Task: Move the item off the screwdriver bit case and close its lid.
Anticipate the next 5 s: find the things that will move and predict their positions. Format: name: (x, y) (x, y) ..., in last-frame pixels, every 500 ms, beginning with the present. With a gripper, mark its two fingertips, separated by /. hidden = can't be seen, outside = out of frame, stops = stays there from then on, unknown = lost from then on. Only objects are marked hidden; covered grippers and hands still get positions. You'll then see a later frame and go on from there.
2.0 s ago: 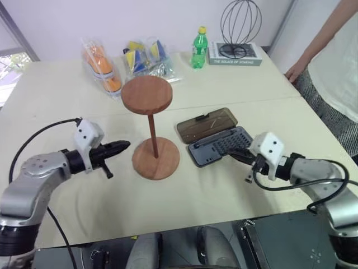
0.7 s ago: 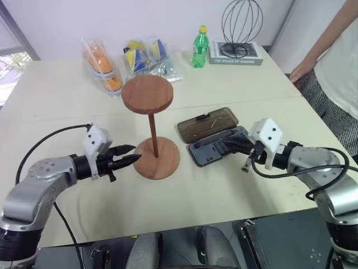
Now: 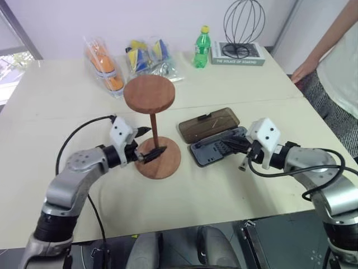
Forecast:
wooden hat stand: (153, 125) (153, 119) (98, 90) (51, 78) (49, 85) (48, 87) (51, 86) (49, 87) (45, 89) stops
left gripper: (152, 128)/(167, 147) (163, 132)/(166, 136) (114, 106)/(117, 107) (65, 93)/(69, 92) (63, 100)/(67, 99) (47, 108)/(71, 103) (74, 125)/(108, 123) (131, 134)/(153, 144) (147, 128)/(164, 143) stops
right gripper: (222, 139)/(221, 141) (224, 137)/(224, 138) (218, 137)/(217, 138) (213, 136)/(212, 138) (213, 138)/(212, 139) (214, 137)/(213, 140) (223, 125)/(218, 128) (236, 115)/(223, 133) (236, 104)/(221, 122) (231, 105)/(220, 118) (234, 102)/(224, 114)

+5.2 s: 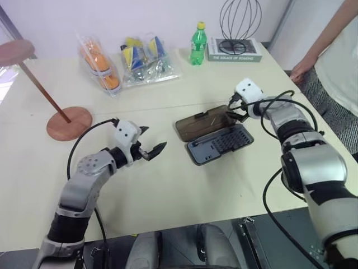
screwdriver bit case with tinted lid: (214, 136) (214, 135) (211, 136) (198, 139) (188, 144) (181, 146) (181, 146) (181, 146) (181, 146) (177, 142) (170, 143)
left gripper: (149, 127)/(167, 142) (149, 125)/(166, 140) (148, 124)/(166, 139) (152, 122)/(169, 138) (156, 119)/(172, 136) (155, 120)/(172, 136) (155, 119)/(172, 135) (152, 117)/(169, 134) (142, 117)/(159, 134) stops
right gripper: (235, 101)/(225, 113) (234, 106)/(225, 115) (226, 115)/(223, 118) (223, 128)/(222, 130) (214, 137)/(214, 138) (207, 137)/(206, 142) (204, 118)/(200, 137) (208, 101)/(197, 120) (204, 108)/(194, 127) (203, 116)/(198, 130) (196, 122)/(195, 125)

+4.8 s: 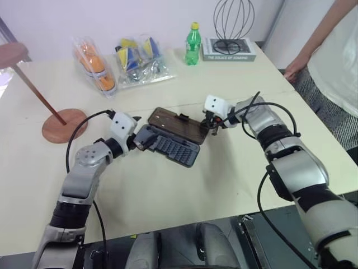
screwdriver bit case with tinted lid: (172, 137) (167, 151) (165, 157) (165, 158) (166, 159) (165, 159) stops
left gripper: (142, 117)/(159, 134) (141, 117)/(158, 133) (139, 115)/(157, 131) (138, 114)/(157, 130) (139, 115)/(157, 132) (142, 123)/(157, 142) (144, 141)/(154, 153) (147, 158)/(151, 164) (148, 169)/(149, 171) (147, 172)/(147, 174) (141, 171)/(141, 173)
right gripper: (202, 121)/(200, 125) (187, 123)/(187, 124) (180, 125)/(180, 126) (179, 124)/(181, 128) (182, 118)/(188, 131) (187, 110)/(187, 129) (188, 111)/(187, 130) (188, 113)/(188, 131) (184, 120)/(184, 136) (182, 123)/(180, 139) (182, 127)/(181, 135)

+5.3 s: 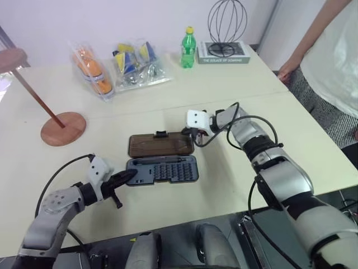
wooden hat stand: (35, 96) (37, 95) (38, 93) (39, 92) (39, 92) (39, 92) (39, 92) (39, 92) (44, 89) stops
screwdriver bit case with tinted lid: (162, 159) (159, 156) (157, 156) (156, 155) (156, 155) (156, 155) (156, 158) (156, 160) (158, 157) (158, 161) (159, 166)
left gripper: (137, 170)/(138, 172) (141, 168)/(142, 170) (147, 166)/(147, 167) (151, 158)/(152, 160) (135, 140)/(135, 141) (124, 129)/(124, 131) (128, 132)/(127, 136) (132, 135)/(130, 141) (131, 136)/(131, 138) (132, 137)/(133, 139) (128, 147)/(129, 148)
right gripper: (182, 130)/(181, 133) (180, 128)/(180, 130) (179, 127)/(179, 129) (178, 127)/(178, 130) (178, 128)/(178, 130) (178, 127)/(178, 129) (177, 128)/(177, 130) (177, 128)/(177, 131) (180, 126)/(180, 129) (190, 116)/(186, 135) (200, 111)/(194, 139)

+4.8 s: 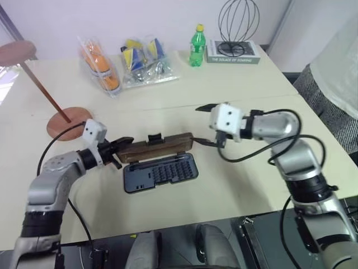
screwdriver bit case with tinted lid: (158, 163) (161, 172) stops
left gripper: (133, 138)/(134, 140) (120, 160)/(121, 161) (142, 132)/(142, 133) (151, 137)/(151, 139) (156, 142)/(156, 144) (160, 146)/(160, 148) (163, 148)/(163, 150) stops
right gripper: (195, 109)/(190, 138) (206, 114)/(199, 140) (178, 144)/(178, 146) (169, 162)/(169, 164) (164, 175)/(164, 177) (158, 188)/(158, 189) (158, 186)/(158, 188) (157, 182)/(157, 184) stops

